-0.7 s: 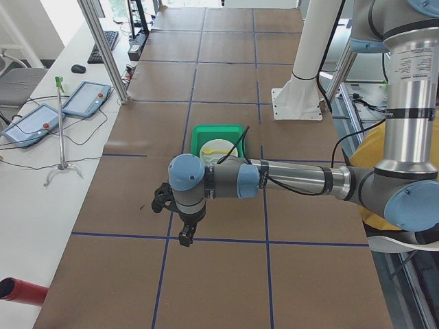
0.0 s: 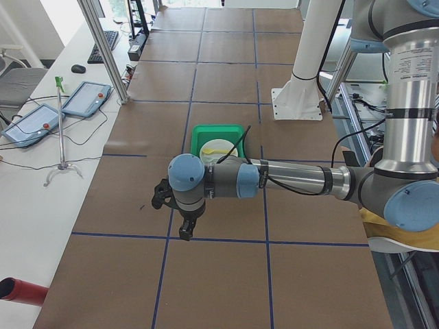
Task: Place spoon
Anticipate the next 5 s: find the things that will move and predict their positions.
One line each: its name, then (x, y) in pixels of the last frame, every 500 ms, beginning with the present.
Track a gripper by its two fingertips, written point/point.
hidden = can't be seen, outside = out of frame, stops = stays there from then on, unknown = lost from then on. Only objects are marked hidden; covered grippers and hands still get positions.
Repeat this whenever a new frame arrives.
black robot gripper: (185, 240)/(186, 236) (186, 202)/(187, 199) (190, 171)/(191, 168) (202, 161)/(203, 158) (209, 156)/(209, 154) (212, 155)/(213, 152) (216, 153)/(216, 150) stops

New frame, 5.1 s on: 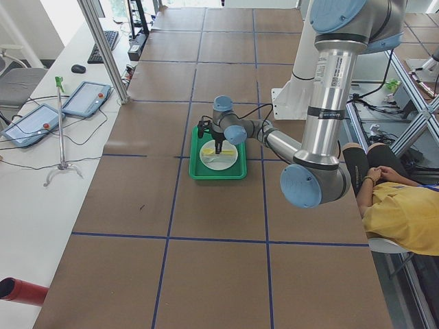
yellow plastic spoon: (218, 151) (219, 142) (220, 133) stops
black robot gripper: (218, 154)/(218, 151) (219, 144)/(219, 142) (221, 135)/(221, 133) (214, 142)/(214, 140) (206, 150)/(207, 148) (199, 167)/(200, 165) (196, 214)/(197, 211) (193, 255)/(194, 251) (196, 258)/(197, 255) stops

